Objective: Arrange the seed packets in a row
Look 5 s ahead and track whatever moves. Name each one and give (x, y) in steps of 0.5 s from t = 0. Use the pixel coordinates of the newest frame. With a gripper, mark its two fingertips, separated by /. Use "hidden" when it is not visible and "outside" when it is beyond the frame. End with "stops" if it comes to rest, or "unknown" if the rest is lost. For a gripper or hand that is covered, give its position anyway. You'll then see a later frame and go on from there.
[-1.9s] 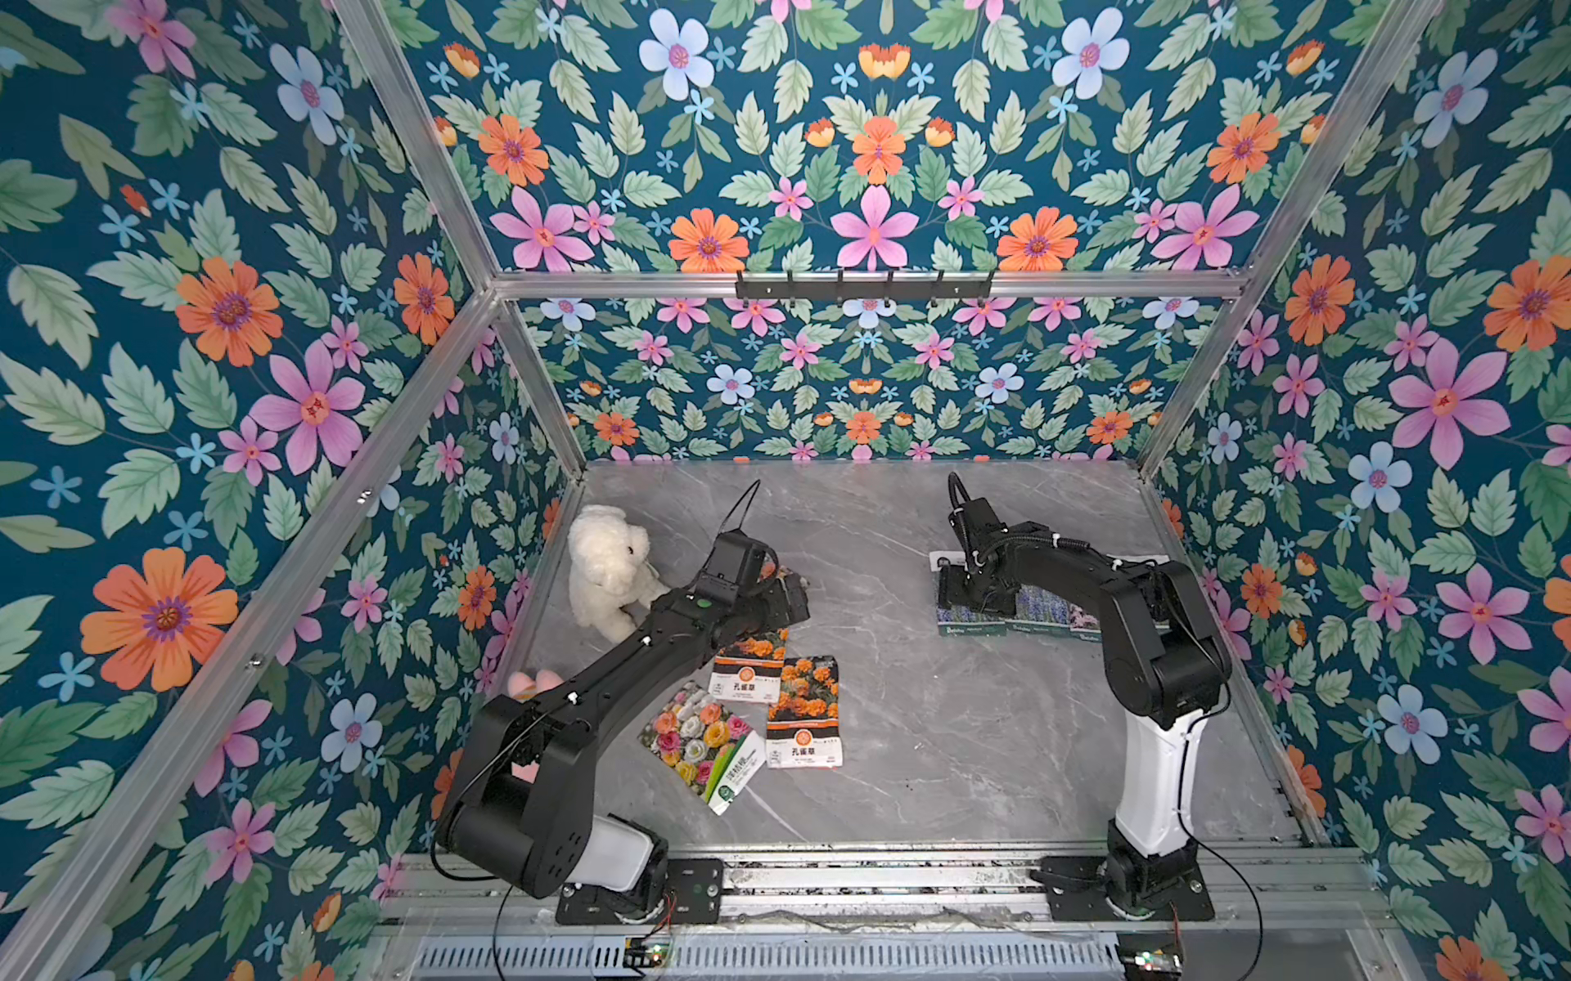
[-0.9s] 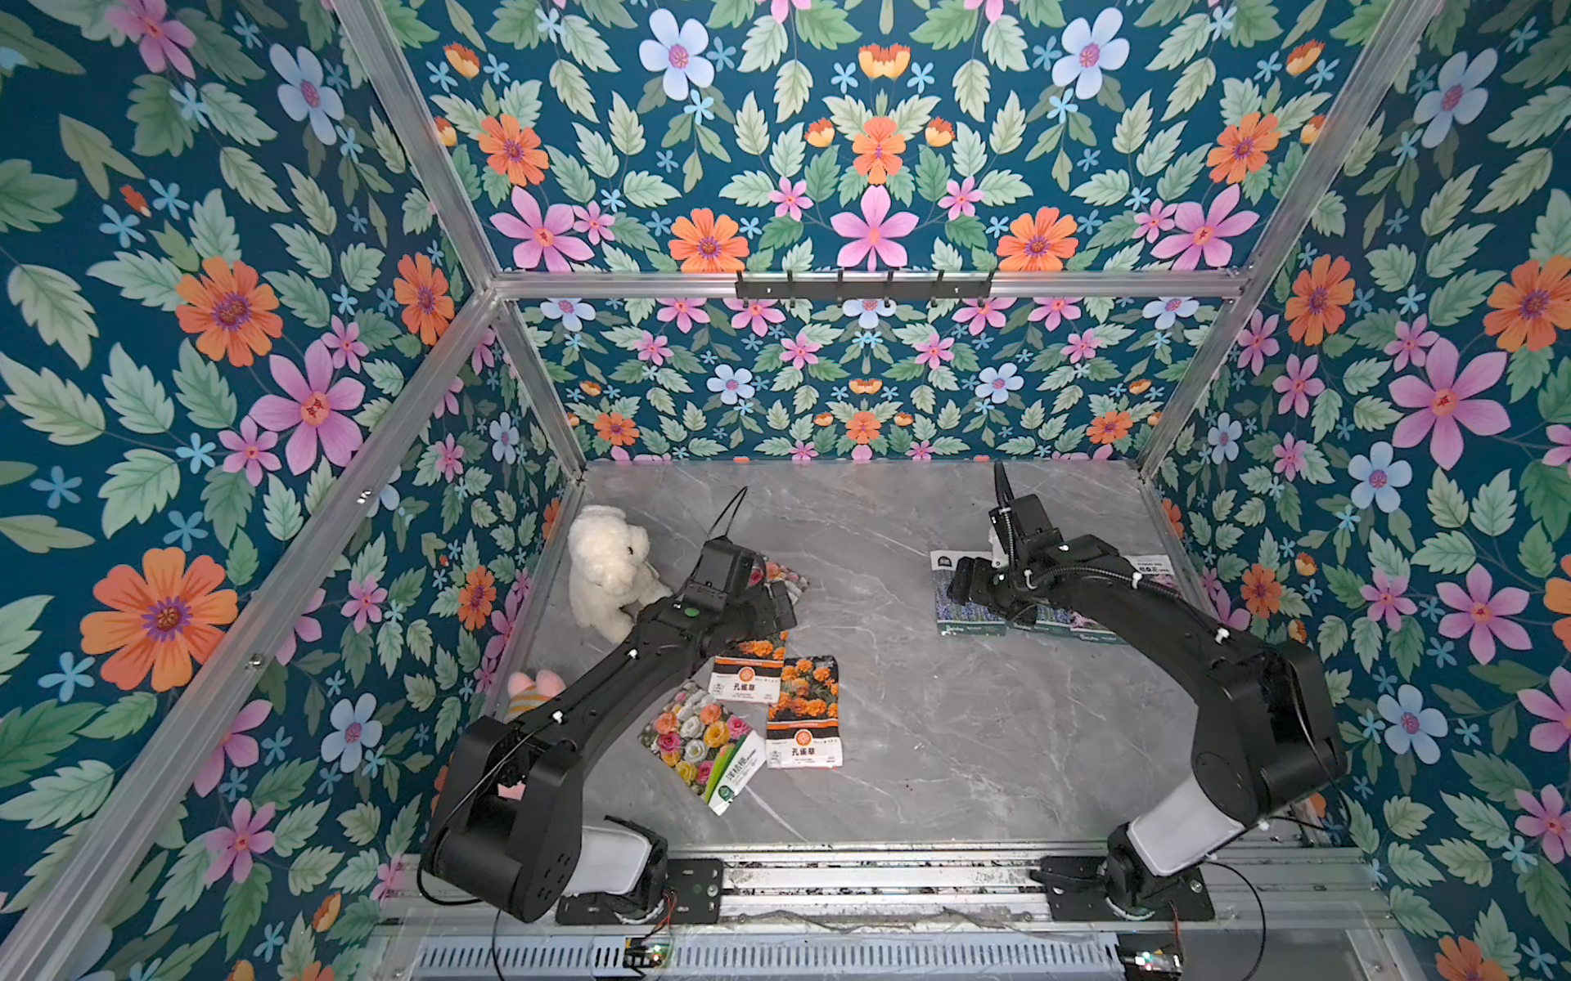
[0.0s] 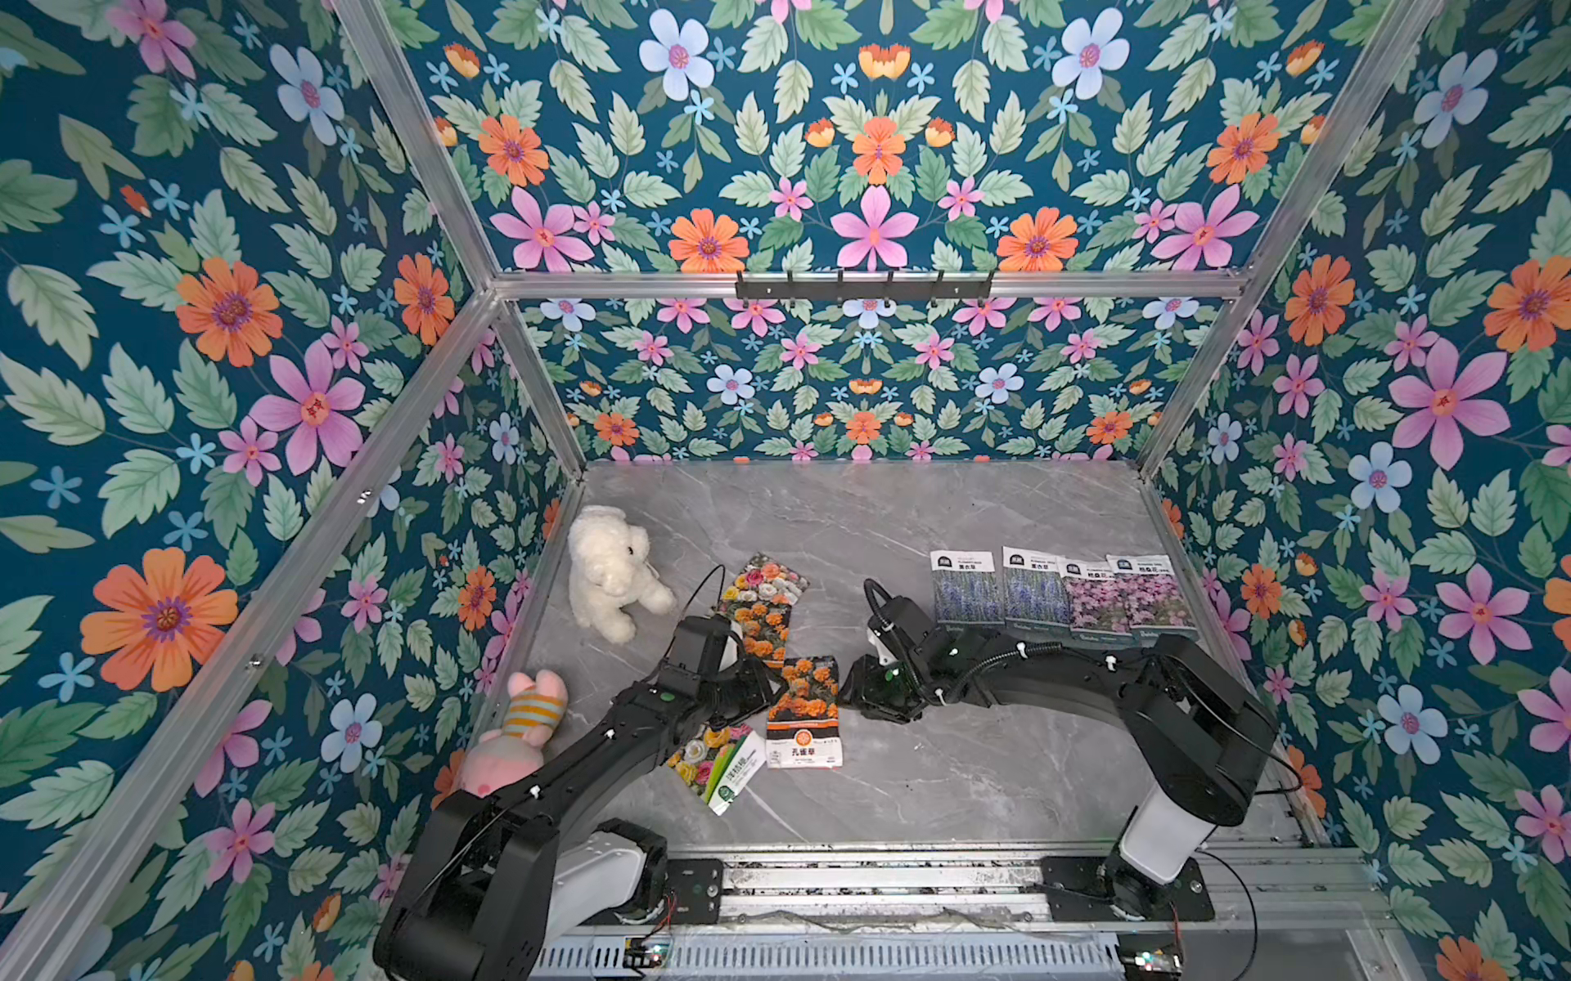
orange marigold seed packet: (803, 711) (803, 711) (808, 708) (809, 701) (849, 663) (872, 630) (875, 610) (878, 598) (889, 596) (902, 592) (903, 591)
robot's left gripper: (770, 696)/(787, 686) (786, 716)/(793, 712) (788, 715)/(794, 712) (791, 707)/(798, 704) (790, 677)/(818, 663) (824, 630)/(851, 616) (854, 607)/(857, 606) (860, 588)/(860, 588) (868, 591)/(869, 591) (877, 589)/(881, 587) (837, 572)/(867, 563)
robot's right gripper: (836, 701)/(861, 710) (833, 706)/(849, 712) (823, 703)/(836, 708) (832, 692)/(836, 694) (873, 669)/(874, 669) (908, 617)/(908, 617) (905, 610)/(906, 611) (965, 597)/(994, 622) (982, 605)/(1019, 632) stops

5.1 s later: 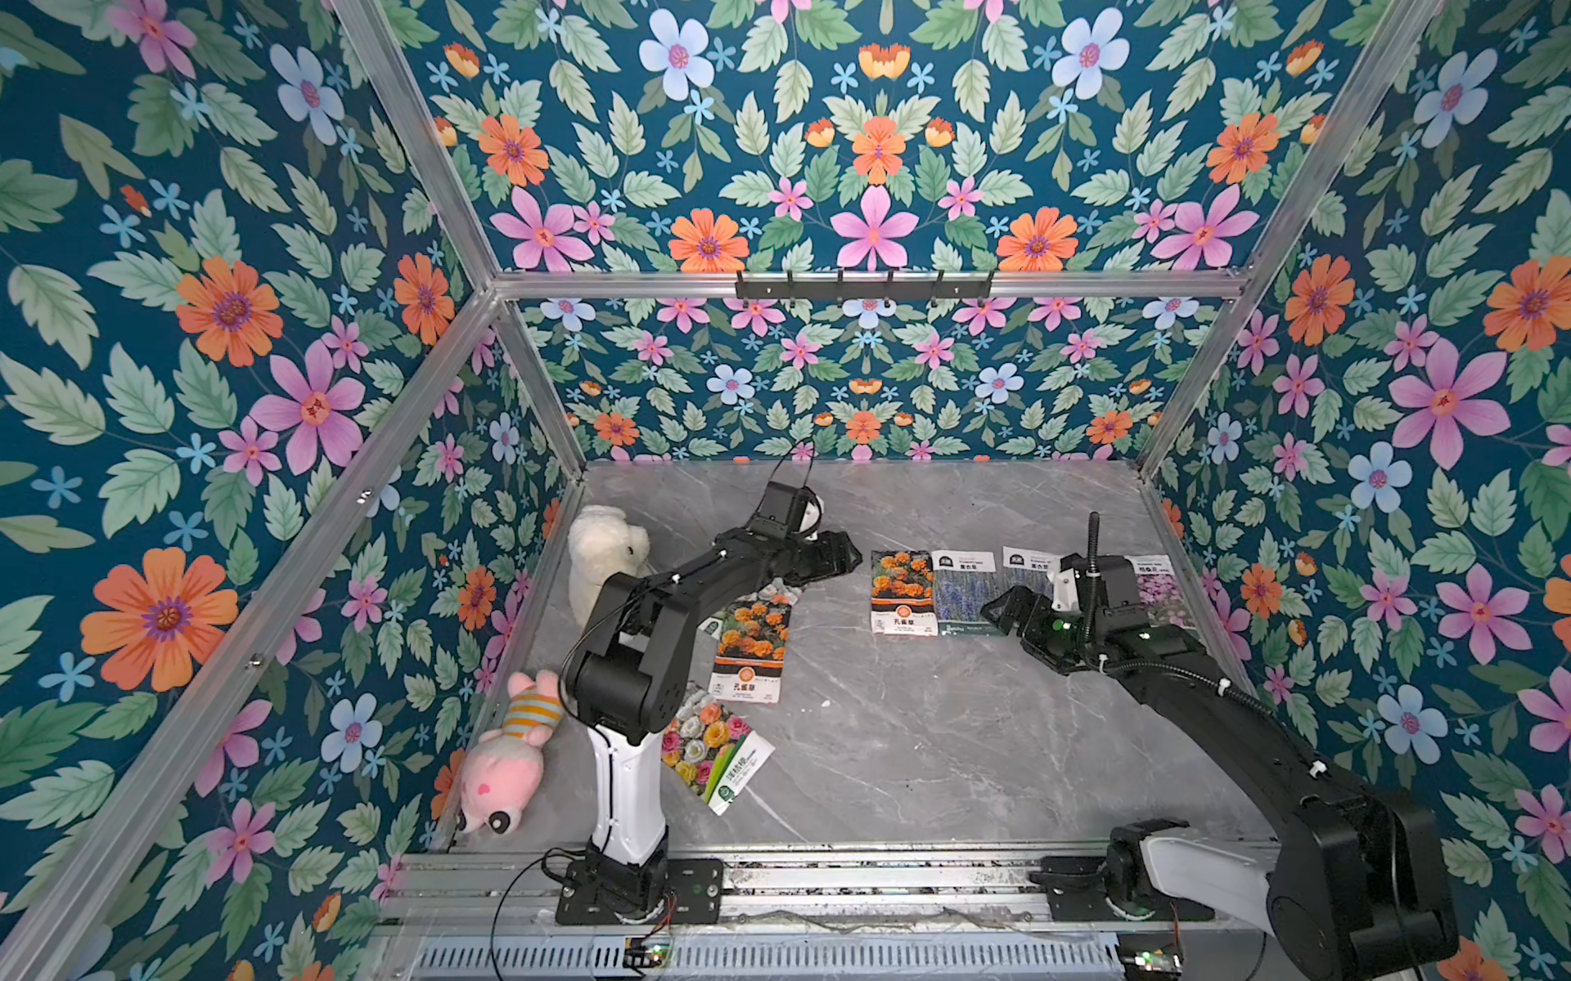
orange marigold seed packet: (751, 650) (751, 650) (751, 650) (751, 650) (753, 646) (777, 621) (855, 591) (841, 593) stops
robot's left gripper: (826, 568)/(860, 558) (731, 623)/(779, 603) (706, 663)/(750, 634) (709, 662)/(751, 634) (716, 655)/(756, 628) (705, 634)/(749, 606) (680, 592)/(731, 569) (679, 594)/(731, 571) (685, 604)/(735, 581) stops
robot's right gripper: (981, 611)/(1018, 640) (853, 627)/(893, 646) (782, 637)/(800, 646) (776, 642)/(790, 650) (772, 649)/(779, 653) (784, 612)/(785, 613) (878, 591)/(879, 591) (860, 590)/(861, 591) (839, 580)/(840, 581) (853, 575)/(853, 576) (862, 588)/(863, 589)

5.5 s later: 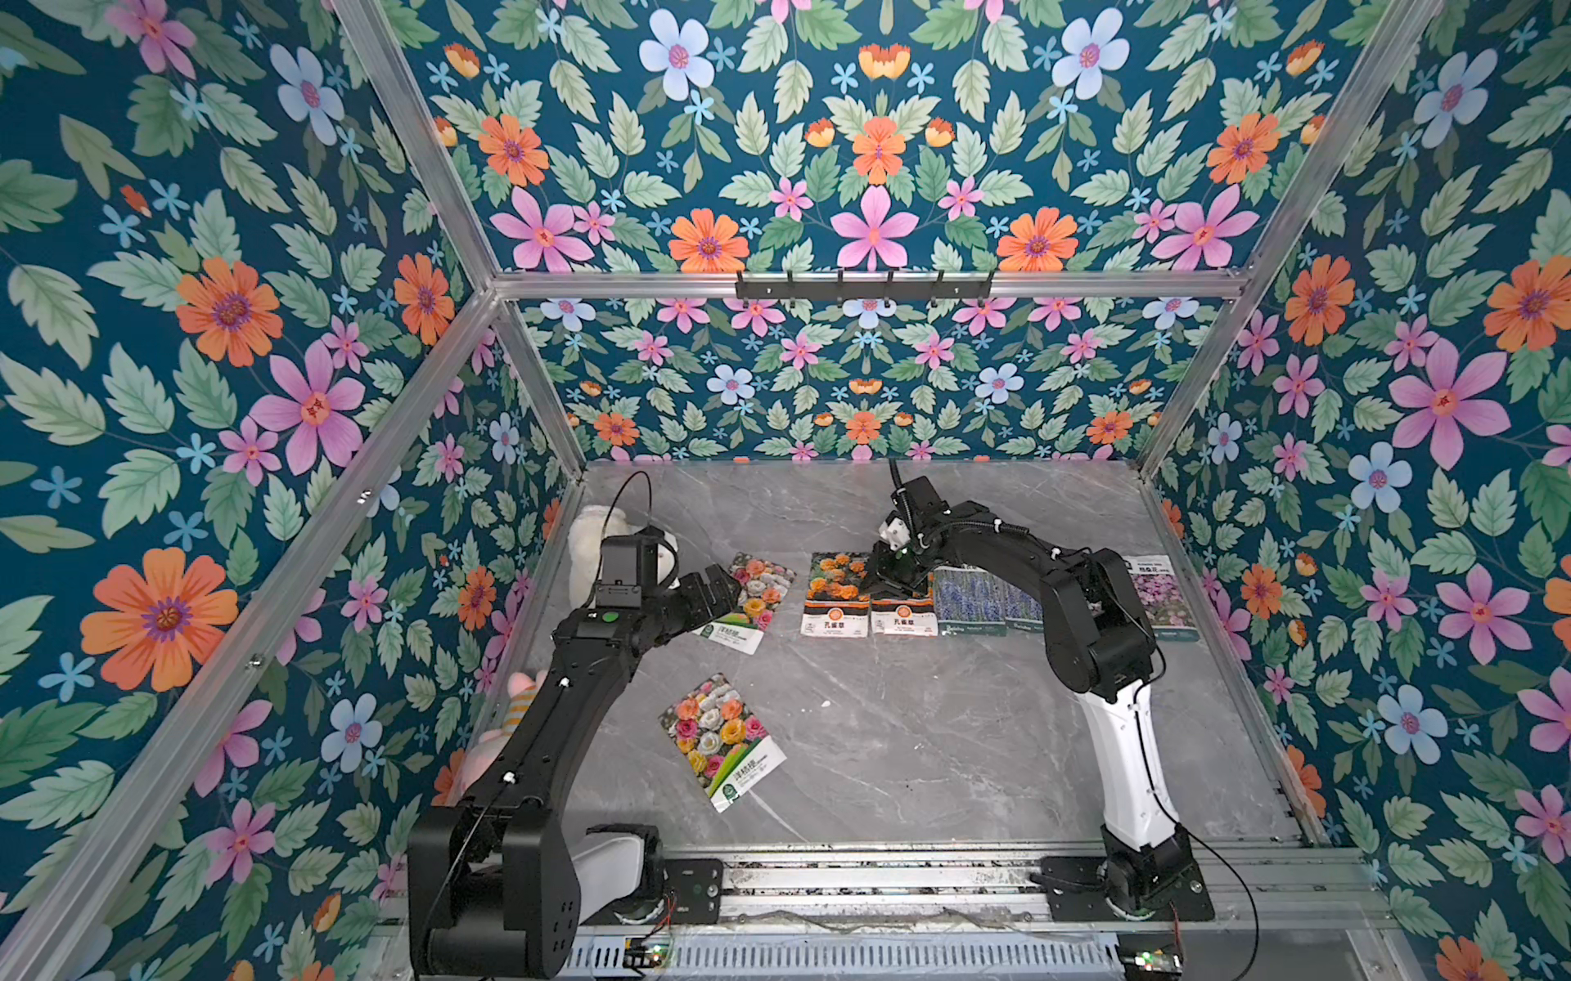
multicolored flower seed packet: (744, 603) (744, 603) (744, 603) (745, 603) (753, 603) (751, 603) (753, 601) (761, 598) (770, 595) stops
robot's left gripper: (691, 610)/(740, 586) (726, 595)/(778, 582) (732, 596)/(786, 587) (702, 615)/(752, 601) (725, 630)/(767, 612) (717, 614)/(740, 606) (728, 608)/(738, 605) (729, 611)/(736, 607) (730, 607)/(742, 603) (724, 609)/(750, 598) (717, 609)/(751, 596)
robot's right gripper: (861, 588)/(872, 593) (884, 571)/(918, 584) (909, 608)/(954, 627) (879, 611)/(920, 629) (819, 616)/(851, 631) (784, 605)/(801, 613) (779, 612)/(792, 618) (775, 618)/(787, 624) (780, 616)/(782, 618) (797, 608)/(800, 610) (801, 586)/(817, 596)

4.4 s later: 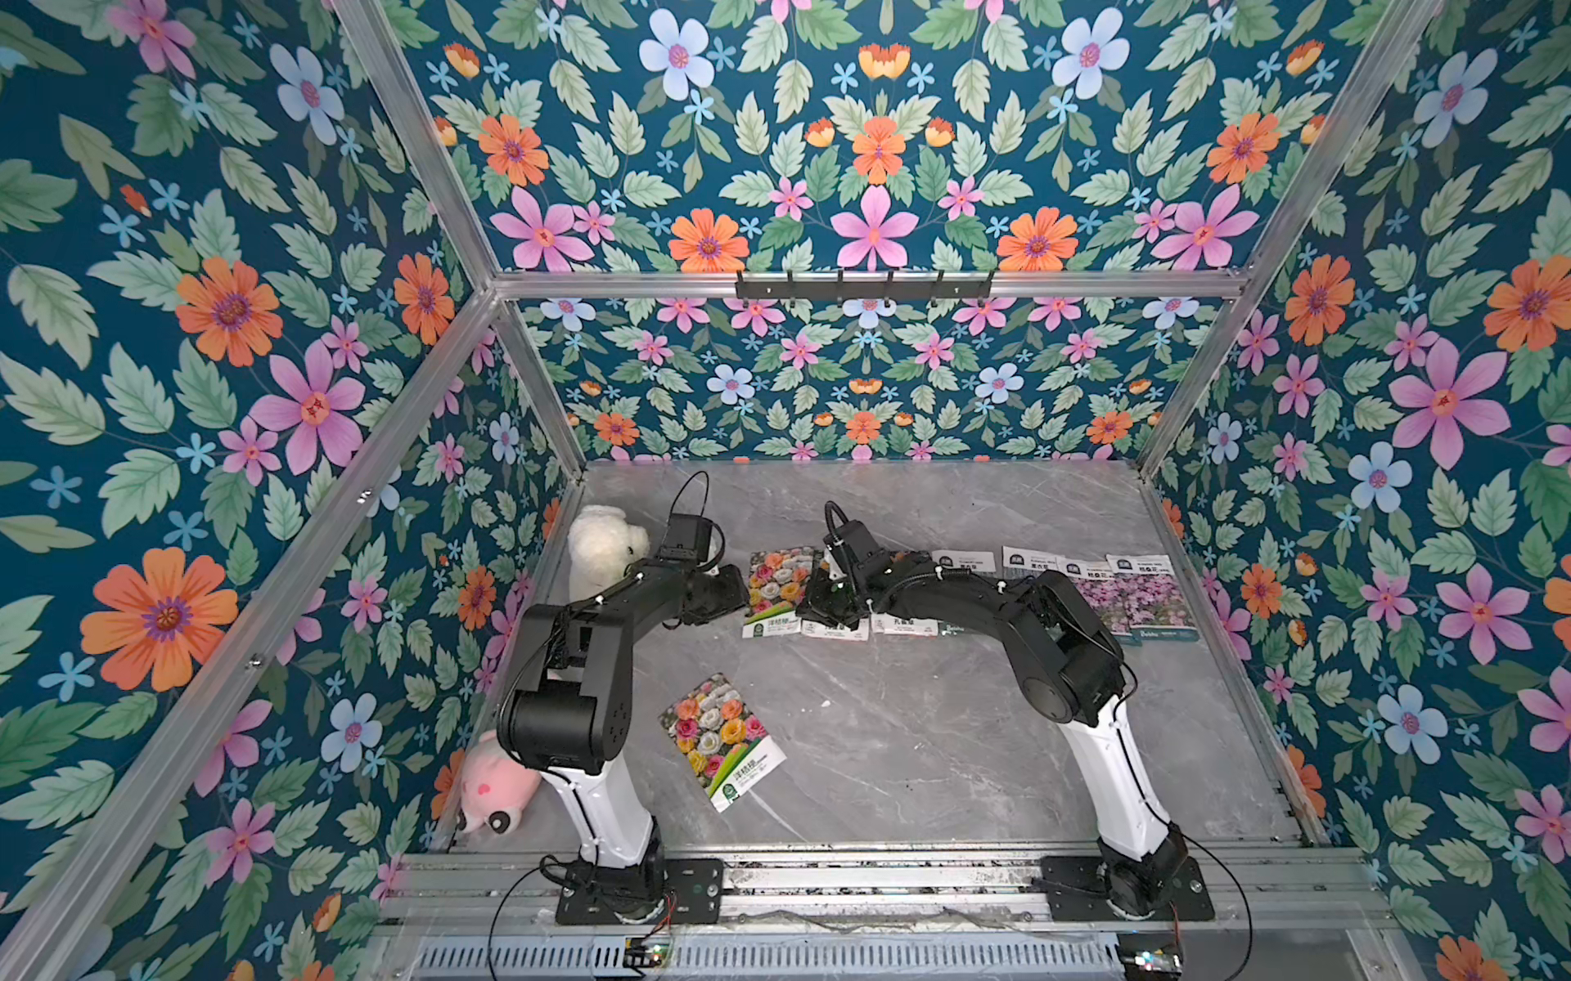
multicolored flower seed packet: (722, 741) (722, 741) (723, 738) (733, 721) (757, 701) (768, 701) (762, 704) (733, 714) (705, 724) (697, 714) (734, 699)
robot's left gripper: (723, 606)/(748, 596) (720, 608)/(753, 596) (701, 645)/(750, 630) (686, 726)/(737, 703) (733, 681)/(778, 663) (699, 698)/(737, 678) (713, 716)/(738, 699) (735, 704)/(757, 687) (714, 696)/(743, 677) (666, 728)/(690, 711) (720, 701)/(739, 685)
robot's right gripper: (798, 610)/(800, 611) (797, 596)/(813, 606) (826, 619)/(860, 632) (831, 653)/(869, 663) (838, 655)/(875, 666) (795, 669)/(816, 668) (788, 676)/(802, 675) (785, 684)/(799, 683) (785, 679)/(801, 680) (765, 681)/(785, 683) (792, 672)/(812, 676)

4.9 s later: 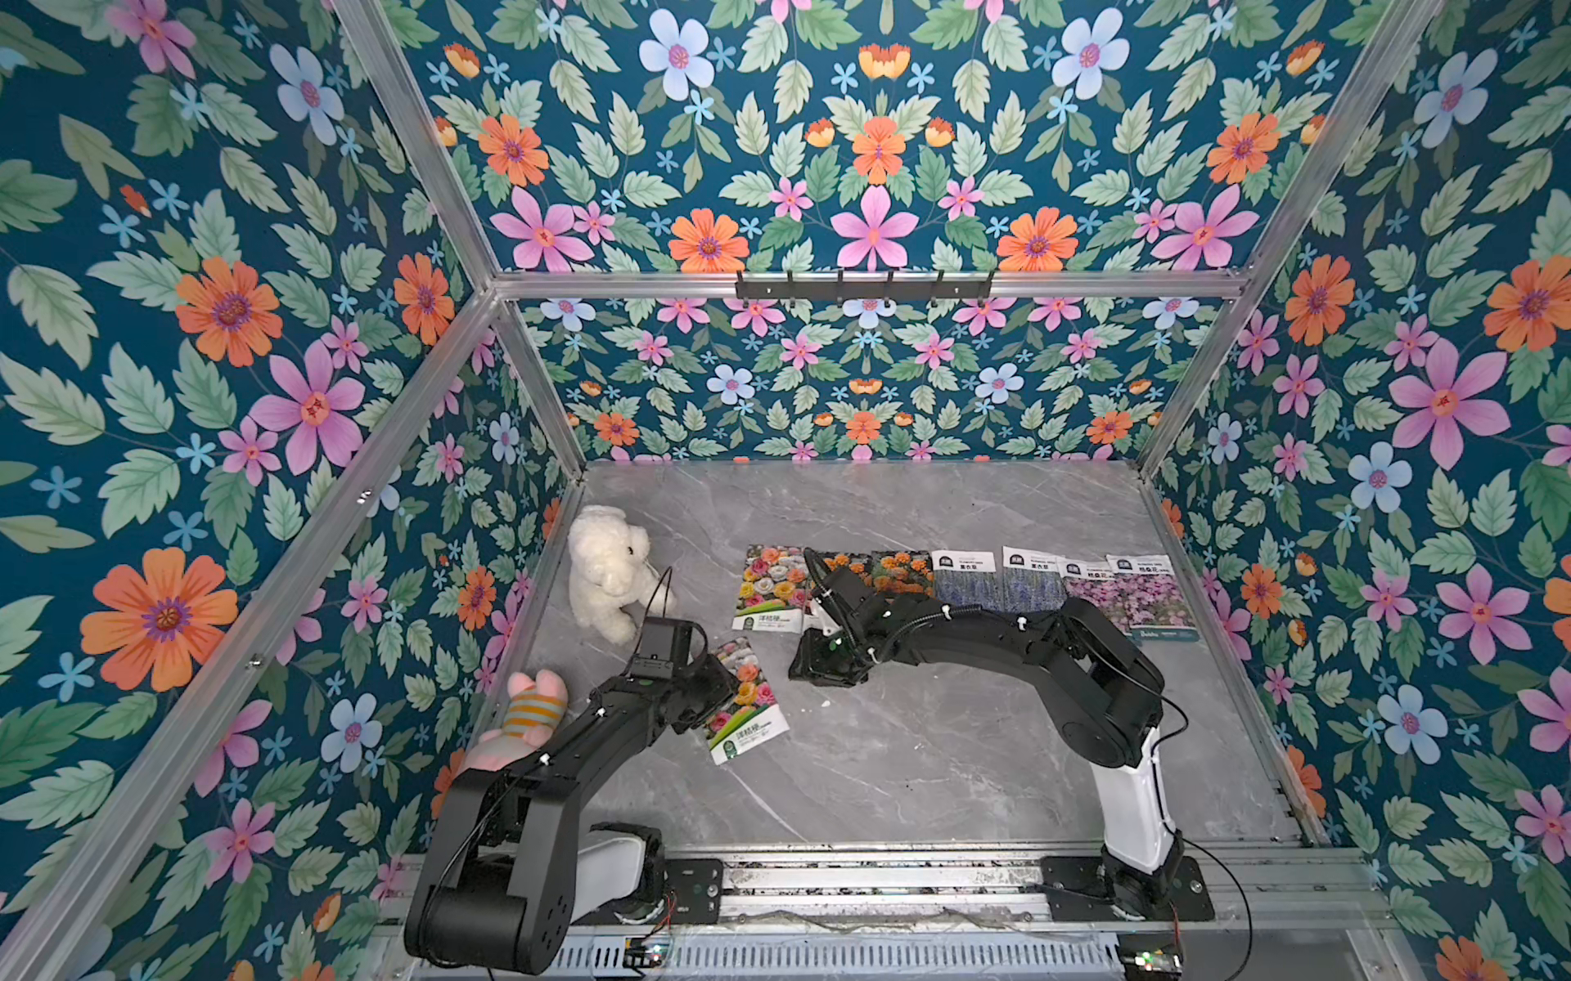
multicolored flower seed packet: (734, 699) (734, 699) (739, 696) (735, 692) (729, 634) (722, 578) (715, 582) stops
robot's left gripper: (718, 700)/(737, 684) (706, 709)/(723, 697) (708, 712)/(721, 702) (708, 708)/(720, 698) (670, 658)/(702, 638) (627, 629)/(676, 599) (627, 636)/(677, 607) (628, 638)/(678, 608) (647, 608)/(705, 582) (653, 598)/(711, 580) (609, 625)/(671, 609)
robot's right gripper: (790, 674)/(810, 678) (774, 665)/(796, 669) (756, 672)/(776, 675) (748, 677)/(756, 679) (754, 623)/(755, 624) (740, 572)/(741, 572) (738, 582)/(739, 582) (726, 577)/(743, 588) (803, 539)/(851, 552) (1033, 562)/(1099, 577) (1078, 625)/(1143, 644)

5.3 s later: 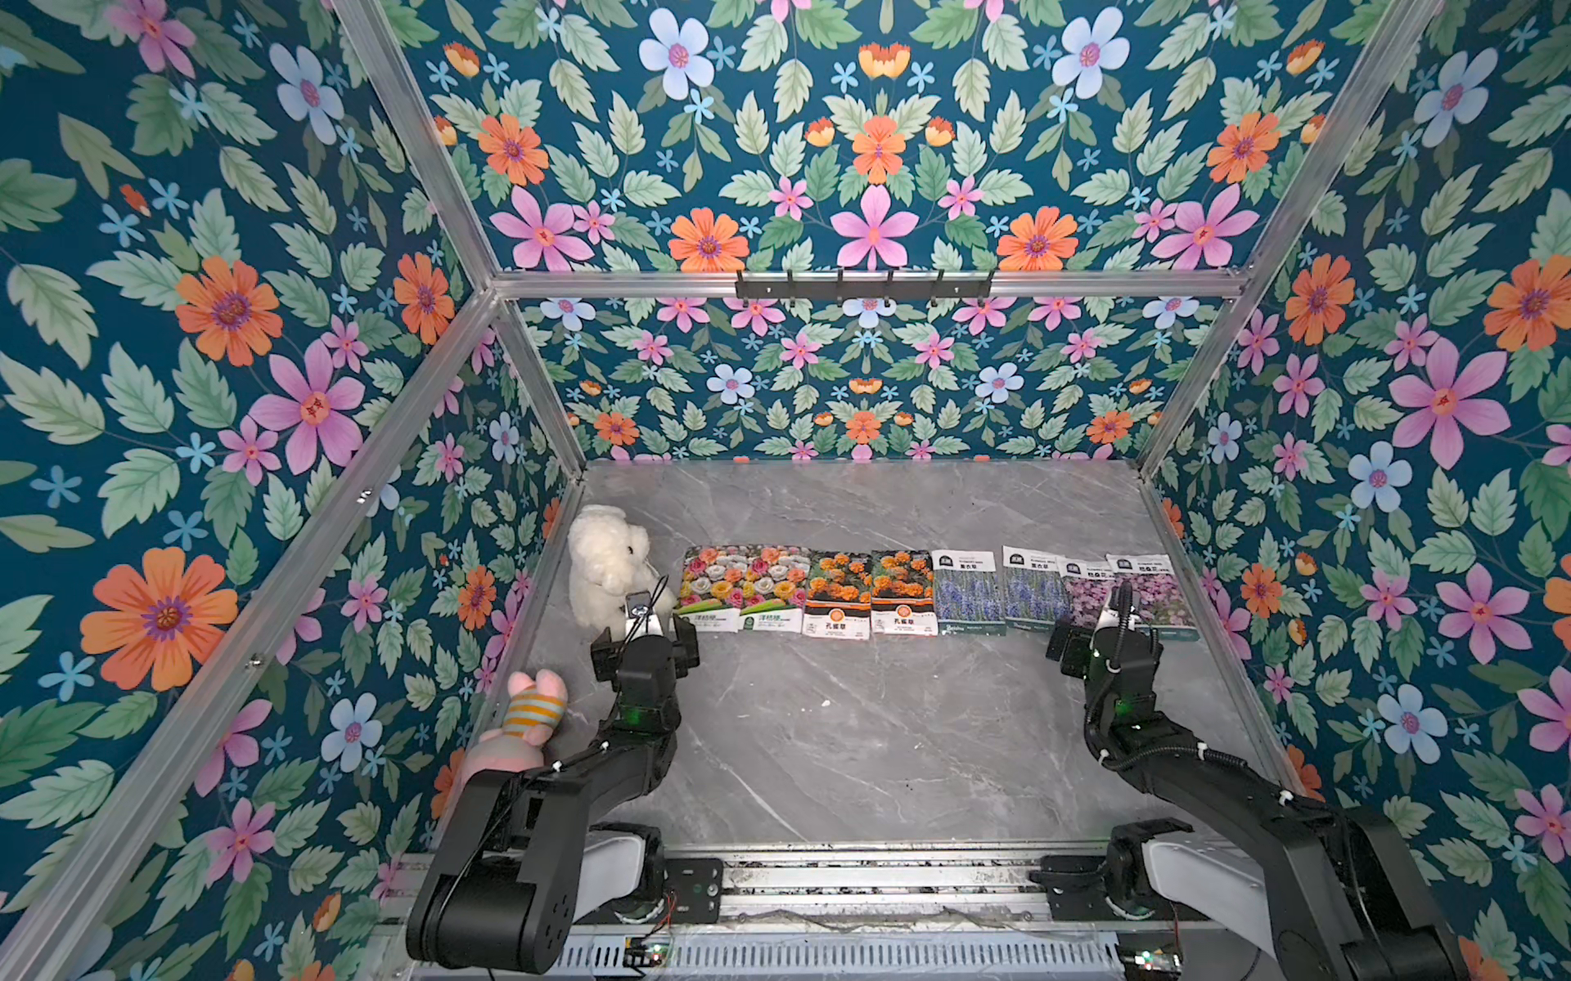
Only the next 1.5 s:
robot's left gripper: (608, 632)/(671, 620) (618, 612)/(680, 606) (621, 595)/(681, 590) (624, 592)/(683, 586)
robot's right gripper: (1063, 619)/(1127, 633) (1046, 608)/(1106, 613) stops

